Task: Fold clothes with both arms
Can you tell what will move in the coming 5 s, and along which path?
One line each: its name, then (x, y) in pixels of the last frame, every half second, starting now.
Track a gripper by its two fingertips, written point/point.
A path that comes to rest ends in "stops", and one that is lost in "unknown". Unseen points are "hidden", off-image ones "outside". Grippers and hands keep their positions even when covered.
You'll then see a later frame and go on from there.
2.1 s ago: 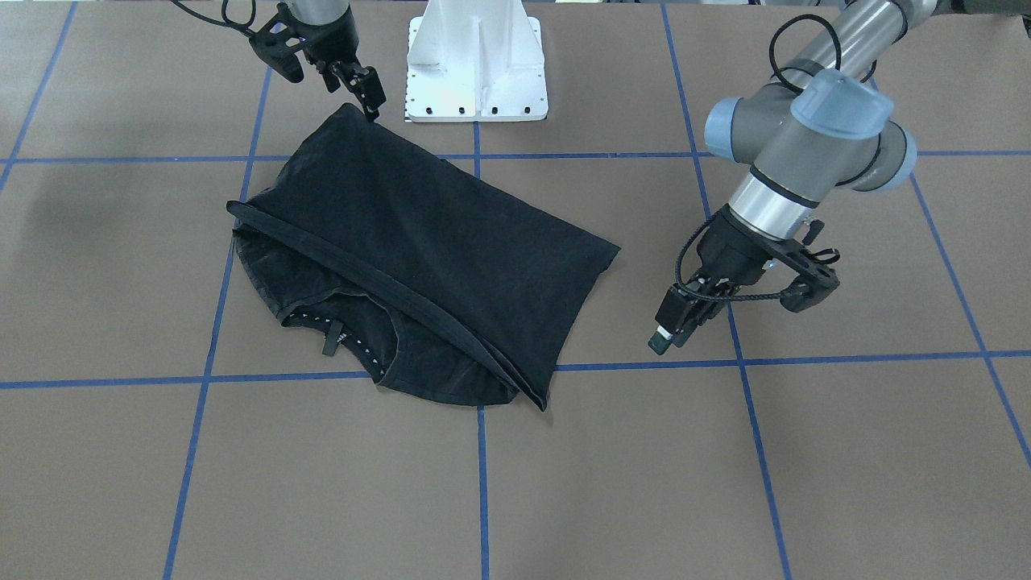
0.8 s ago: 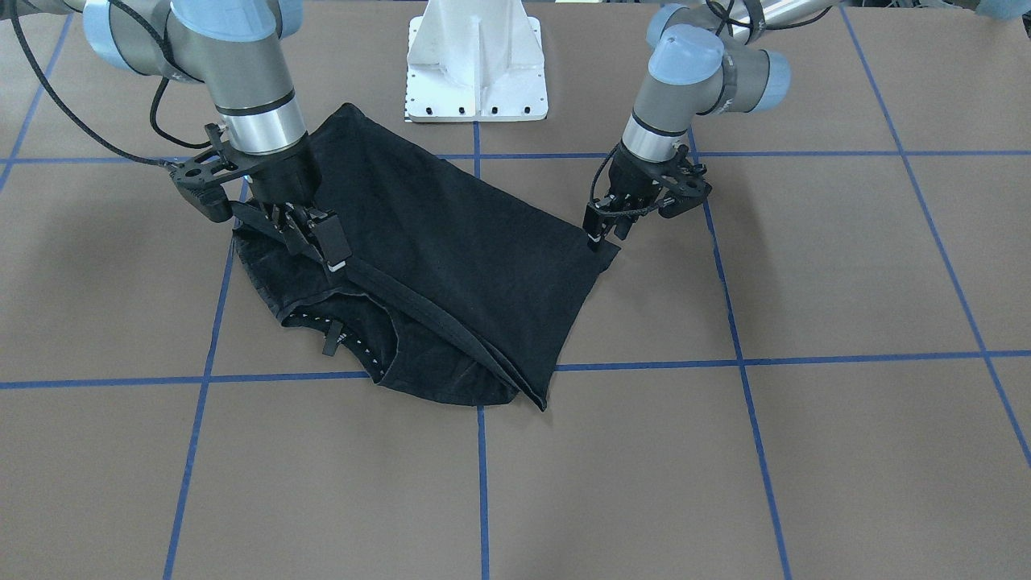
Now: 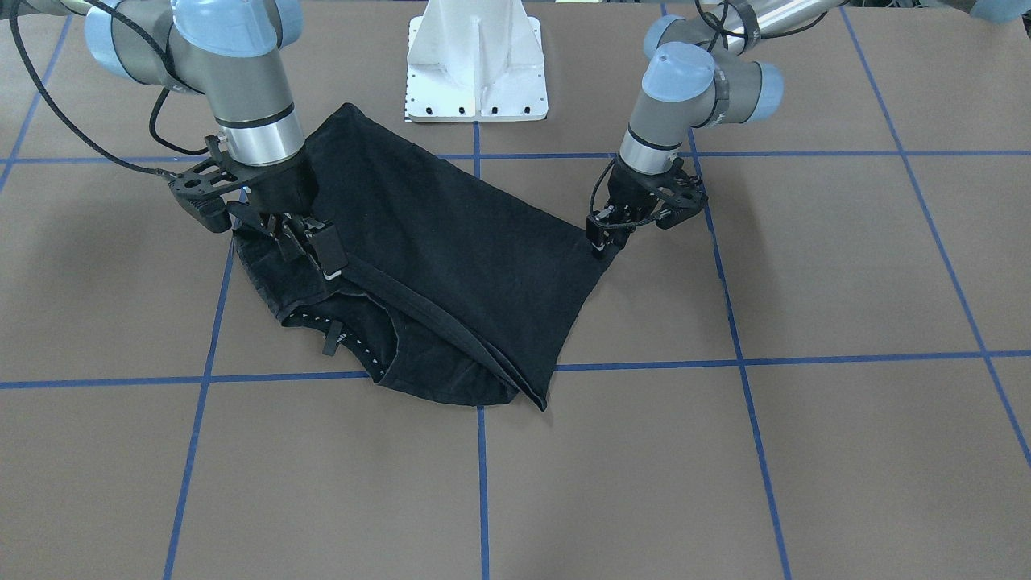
black T-shirt: (419, 266) (419, 267) (443, 309) (470, 356) (484, 377) stops
robot's left gripper: (617, 248)/(596, 258) (608, 260)/(606, 261) (627, 326)/(626, 326) (633, 470)/(632, 470) (612, 528)/(601, 530) (673, 475)/(615, 478) (739, 425)/(680, 421) (764, 414)/(706, 411) (773, 410)/(717, 409) stops
robot's right gripper: (333, 290)/(296, 262) (332, 293)/(294, 264) (330, 296)/(293, 266) (331, 296)/(293, 267) (340, 300)/(302, 272) (394, 304)/(352, 285) (432, 261)/(397, 263) (444, 226)/(425, 232) (435, 199)/(416, 207) (436, 196)/(418, 207) (438, 203)/(421, 214)

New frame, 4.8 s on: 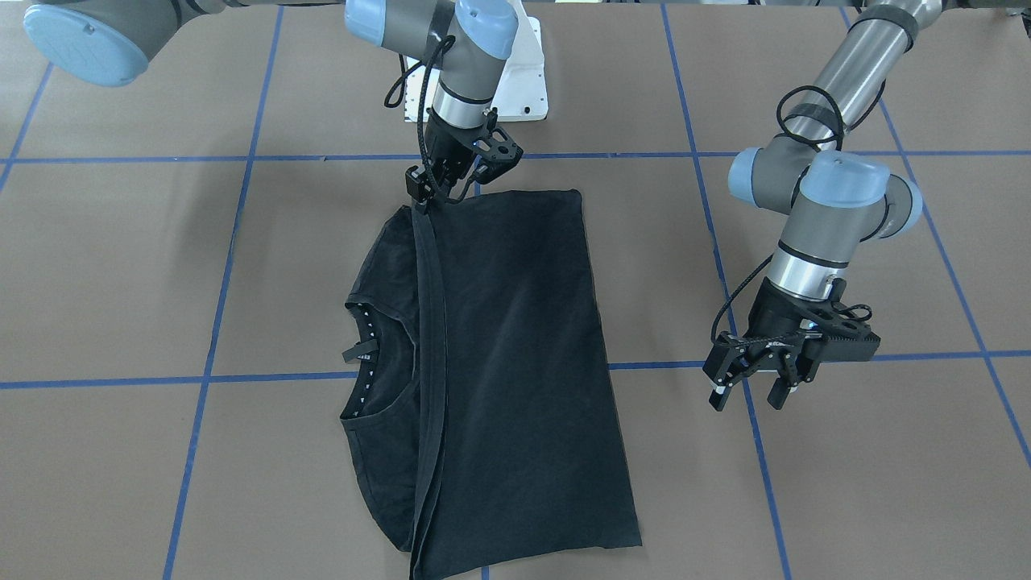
robot's right gripper: (439, 201)/(421, 212) (433, 205)/(420, 214) (431, 204)/(418, 212) (427, 206)/(422, 208) (408, 211)/(408, 211) (380, 199)/(379, 199) (384, 201)/(372, 204) (418, 216)/(372, 214) (401, 230)/(366, 218) (400, 227)/(371, 211) (402, 224)/(376, 205)

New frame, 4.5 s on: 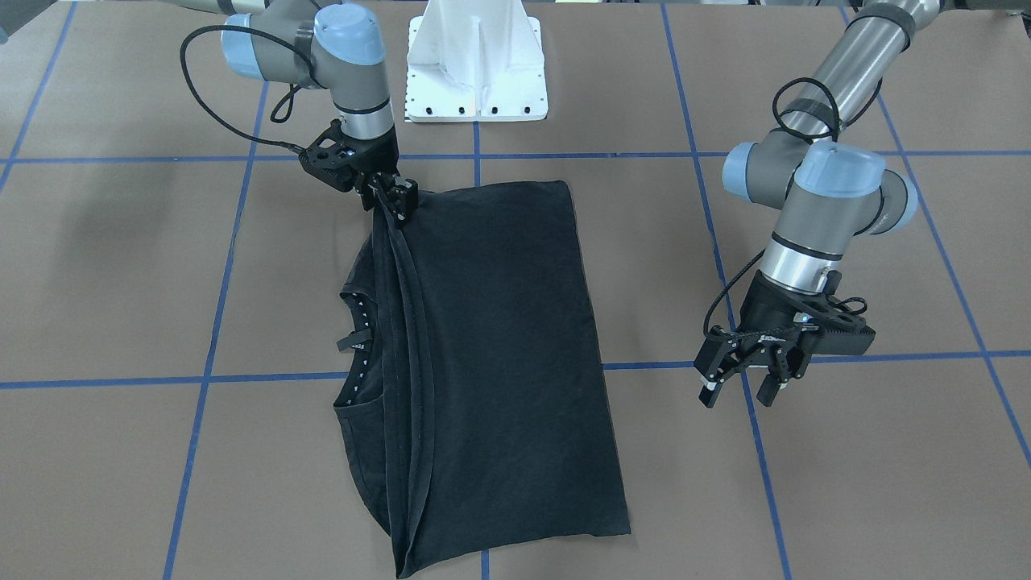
black T-shirt: (480, 372) (480, 372) (480, 372) (480, 372) (480, 372) (480, 372) (478, 369) (475, 365) (472, 360) (468, 355) (467, 353)
robot's left gripper: (760, 404)/(706, 404) (760, 404)/(706, 404) (758, 403)/(705, 404) (759, 402)/(705, 402) (759, 400)/(706, 400) (760, 400)/(706, 399) (759, 399)/(705, 399) (756, 398)/(704, 398) (688, 347)/(648, 349) (612, 231)/(580, 235) (584, 183)/(554, 188)
robot's right gripper: (400, 227)/(371, 210) (402, 224)/(376, 205) (402, 224)/(377, 202) (405, 228)/(381, 207) (403, 234)/(380, 212) (403, 236)/(386, 218) (398, 230)/(395, 227) (397, 221)/(394, 218) (392, 206)/(390, 204) (389, 197)/(387, 195) (390, 196)/(387, 194)

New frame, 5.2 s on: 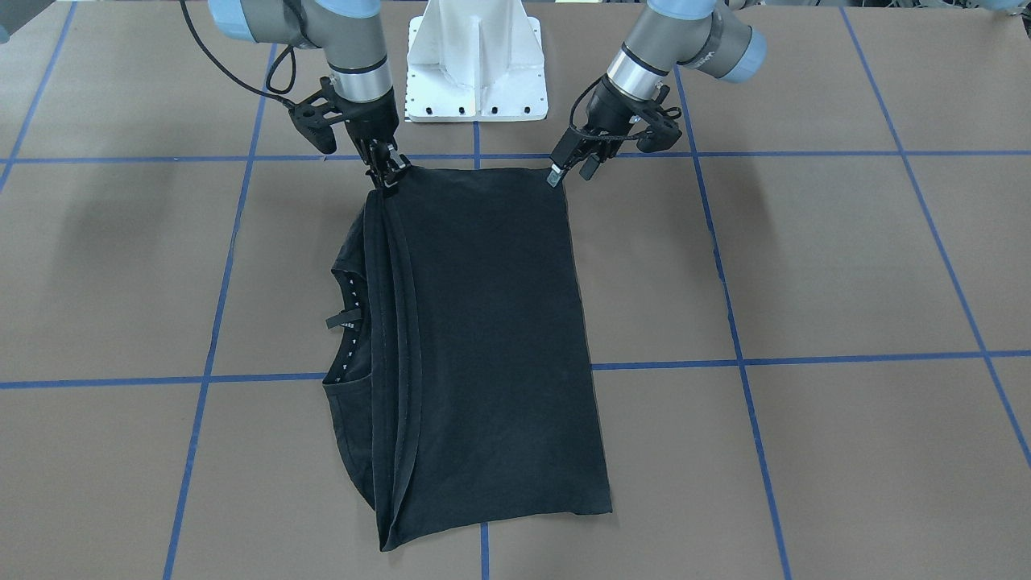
black T-shirt: (467, 353) (467, 353) (467, 353) (467, 353) (467, 353) (467, 353) (464, 311) (461, 266) (461, 284) (461, 305) (460, 319)
robot's left gripper: (581, 180)/(551, 186) (572, 174)/(541, 181) (566, 172)/(536, 179) (562, 176)/(541, 181) (559, 179)/(546, 183) (551, 178)/(551, 178) (555, 149)/(555, 149) (548, 88)/(547, 88) (547, 105)/(546, 105) (570, 201)/(569, 201) (580, 254)/(579, 254)
robot's right gripper: (390, 196)/(388, 194) (391, 195)/(389, 193) (392, 195)/(389, 193) (392, 195)/(390, 193) (393, 195)/(391, 192) (394, 194)/(391, 192) (384, 184)/(381, 182) (380, 124)/(378, 122) (371, 146)/(369, 144) (376, 241)/(374, 237) (397, 307)/(395, 303)

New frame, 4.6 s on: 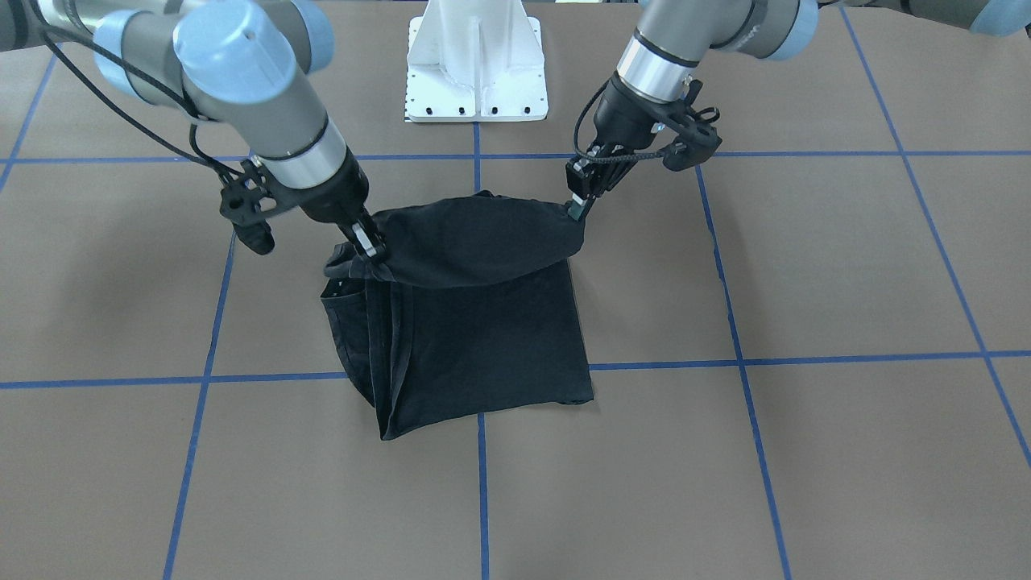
black T-shirt: (461, 311) (460, 323) (460, 335) (459, 347) stops
robot's left gripper: (575, 221)/(575, 221) (581, 271)/(581, 272) (617, 389)/(604, 397) (662, 426)/(623, 452) (681, 398)/(637, 417) (727, 376)/(676, 388) (738, 368)/(688, 379) (743, 365)/(693, 376) (745, 361)/(695, 372) (767, 332)/(710, 332) (858, 285)/(793, 268)
robot's right gripper: (384, 263)/(382, 260) (400, 322)/(398, 319) (399, 393)/(394, 384) (416, 476)/(384, 429) (466, 427)/(424, 385) (497, 330)/(487, 323) (502, 326)/(502, 326) (485, 443)/(485, 443) (460, 485)/(460, 485) (302, 455)/(302, 455) (38, 414)/(36, 414)

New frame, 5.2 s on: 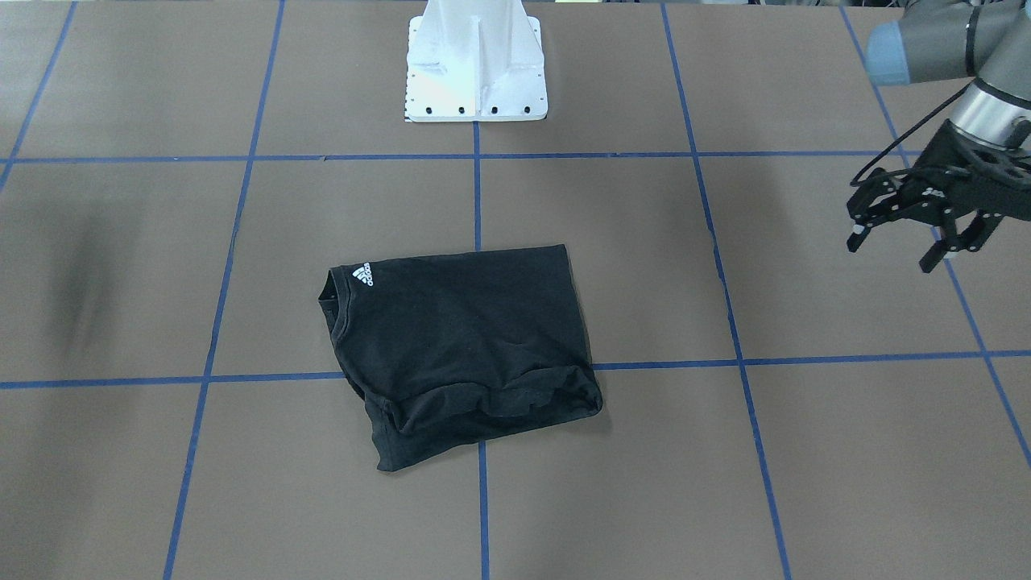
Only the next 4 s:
robot's left gripper: (921, 269)/(854, 250) outside/(976, 217) outside/(1010, 210) outside outside/(1028, 189) outside stops

